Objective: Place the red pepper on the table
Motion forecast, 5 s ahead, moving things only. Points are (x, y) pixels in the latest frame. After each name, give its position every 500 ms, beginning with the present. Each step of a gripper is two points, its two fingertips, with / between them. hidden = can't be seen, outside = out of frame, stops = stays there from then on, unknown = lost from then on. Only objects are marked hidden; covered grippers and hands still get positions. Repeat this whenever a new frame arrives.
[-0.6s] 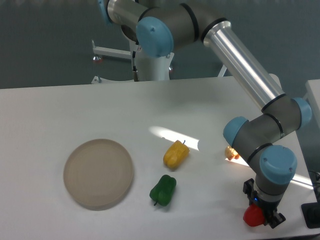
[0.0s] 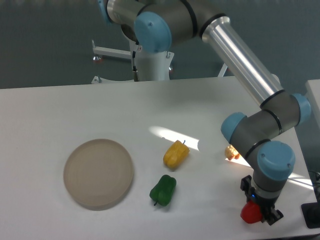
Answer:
red pepper: (254, 212) (231, 179) (211, 150) (197, 129) (193, 122) (191, 122) (190, 122) stops
gripper: (265, 217)/(253, 203) (240, 185)/(230, 172) (216, 151)/(207, 139) (202, 133)/(194, 121) (200, 126)/(192, 115) (197, 126)/(189, 115) (194, 125)/(186, 114) stops

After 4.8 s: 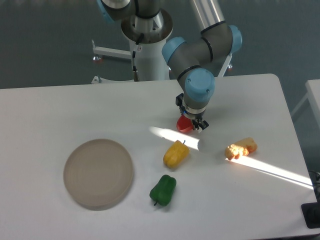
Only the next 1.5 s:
gripper: (194, 126)/(184, 114) (197, 128)/(184, 113) (209, 133)/(192, 115) (226, 142)/(206, 124)

